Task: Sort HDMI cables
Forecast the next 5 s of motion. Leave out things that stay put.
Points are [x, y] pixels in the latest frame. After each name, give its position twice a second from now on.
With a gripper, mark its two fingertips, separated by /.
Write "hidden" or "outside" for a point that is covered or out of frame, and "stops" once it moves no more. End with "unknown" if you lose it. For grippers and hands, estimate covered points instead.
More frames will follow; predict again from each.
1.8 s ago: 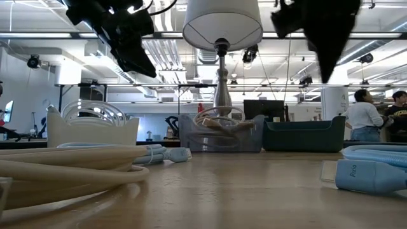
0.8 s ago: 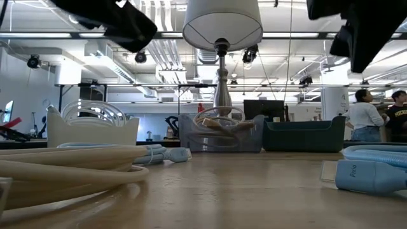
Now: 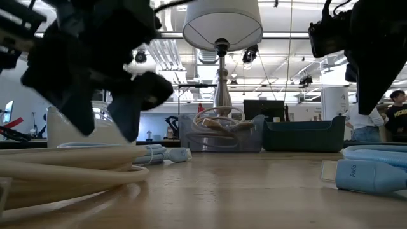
beige coiled HDMI cable: [67, 177] [139, 120] [211, 63] [230, 68] [229, 86] [225, 103] [220, 120] [219, 123] stops
robot's left gripper: [132, 132]/[92, 123] [134, 166]/[112, 165] [218, 50]/[217, 50] [221, 49]/[222, 50] [215, 94]/[216, 95] [205, 114]/[206, 115] [205, 109]/[207, 114] [205, 103]/[207, 111] [198, 78]/[202, 83] stops
robot's right gripper: [364, 113]/[364, 113] [364, 122]/[364, 122] [367, 136]/[367, 136] [366, 135]/[366, 135] [364, 134]/[364, 134] [362, 134]/[362, 134] [358, 133]/[358, 133] [322, 125]/[322, 125] [343, 123]/[343, 124] [371, 130]/[372, 133] outside

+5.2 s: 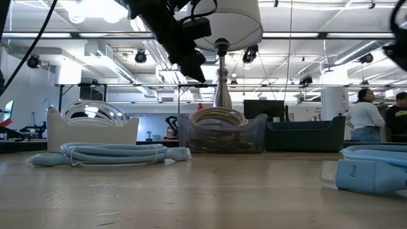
beige coiled HDMI cable: hidden hidden hidden hidden [244, 78] [234, 95] [225, 111] [222, 113] stops
robot's left gripper: [197, 75]/[201, 80] [198, 75]/[202, 80] [198, 74]/[203, 79] [199, 64]/[204, 68] [186, 45]/[191, 46] [170, 50]/[174, 54] [165, 50]/[170, 55] [161, 57]/[165, 62] [162, 62]/[166, 65] [166, 51]/[166, 48] [155, 54]/[156, 46]
robot's right gripper: outside outside outside [398, 101]/[400, 101] [262, 80]/[264, 79] [209, 84]/[212, 84] [206, 114]/[210, 113] [203, 104]/[209, 103] [249, 74]/[253, 78] [381, 98]/[378, 102] outside

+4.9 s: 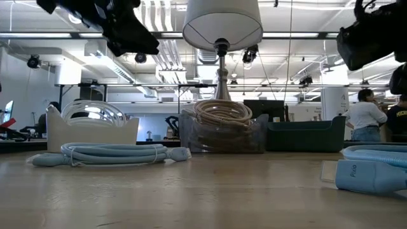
light blue coiled HDMI cable: [374, 168] [361, 165] [348, 163] [324, 122] [299, 81] [300, 91] [307, 115] [307, 125] [307, 130] stops
robot's left gripper: [157, 51]/[158, 44] [155, 53]/[156, 45] [155, 54]/[157, 46] [155, 53]/[159, 47] [157, 51]/[160, 44] [156, 52]/[160, 46] [156, 53]/[160, 47] [156, 53]/[160, 46] [157, 53]/[159, 45] [140, 87]/[137, 79] [135, 131]/[133, 129]
robot's right gripper: outside outside [378, 159]/[378, 159] [323, 86]/[323, 86] [303, 54]/[303, 54] [321, 83]/[322, 83] [323, 98]/[325, 97] [318, 98]/[323, 94] [289, 93]/[297, 89] [246, 74]/[251, 76] [247, 78]/[253, 79]

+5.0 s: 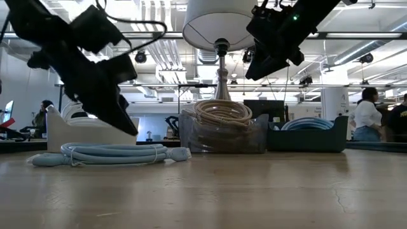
light blue coiled HDMI cable: [111, 155] [114, 155] [118, 155] [121, 155] [134, 153] [167, 137] [167, 138] [172, 132] [195, 133] [218, 134] [259, 106]
robot's left gripper: [135, 131]/[133, 129] [149, 146]/[146, 145] [143, 144]/[138, 143] [136, 166]/[131, 167] [153, 148]/[152, 148] [178, 127]/[177, 126] [180, 124]/[179, 124] [183, 114]/[182, 113] [188, 94]/[187, 93] [187, 95]/[187, 94] [186, 97]/[186, 96]
robot's right gripper: [247, 78]/[253, 79] [247, 78]/[253, 79] [249, 81]/[254, 82] [248, 82]/[254, 83] [216, 103]/[222, 105] [174, 110]/[180, 114] [191, 116]/[196, 116] [192, 117]/[196, 118] [194, 118]/[195, 119] [209, 125]/[209, 125] [288, 111]/[288, 110]

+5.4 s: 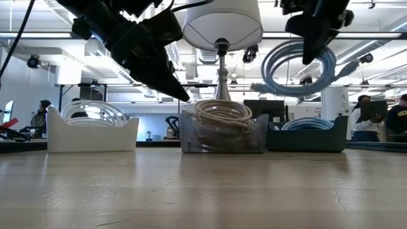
light blue coiled HDMI cable: [300, 68] [300, 87] [300, 106] [301, 117] [301, 122] stops
light blue coiled HDMI cable: hidden hidden hidden hidden hidden hidden hidden hidden hidden [72, 109] [138, 84]
robot's left gripper: [187, 97]/[186, 96] [187, 96]/[187, 95] [186, 98]/[185, 97] [184, 99]/[184, 99] [154, 100]/[152, 99] [60, 116]/[57, 115] outside outside outside [126, 74]/[125, 74] [162, 47]/[163, 47]
robot's right gripper: [305, 64]/[305, 64] [312, 87]/[313, 86] [309, 106]/[310, 106] [307, 108]/[314, 105] [297, 98]/[307, 95] [310, 104]/[321, 100] [296, 97]/[306, 95] [278, 90]/[288, 90] [262, 81]/[270, 84] [257, 77]/[265, 83] [247, 35]/[250, 47]

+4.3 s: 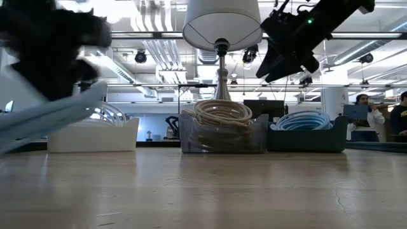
light blue coiled HDMI cable: [46, 119] [112, 94] [178, 70] [221, 53] [229, 49] [236, 51] [257, 59] [294, 74] [303, 87] [295, 94] [294, 104]
robot's left gripper: [58, 117]/[56, 117] [153, 48]/[154, 48] [184, 35]/[186, 35] [194, 49]/[196, 49] [205, 37]/[207, 37] [207, 37]/[208, 37] [206, 39]/[209, 38] [204, 42]/[207, 42] [205, 42]/[208, 42] [204, 45]/[207, 44] [204, 46]/[207, 45]
robot's right gripper: [257, 77]/[266, 81] [251, 59]/[257, 67] [243, 25]/[246, 39] [244, 28]/[246, 42] [243, 33]/[247, 44] [248, 44]/[249, 46] [254, 47]/[255, 48] [309, 65]/[311, 66] [308, 82]/[309, 82] [308, 88]/[309, 88] [303, 107]/[304, 107]

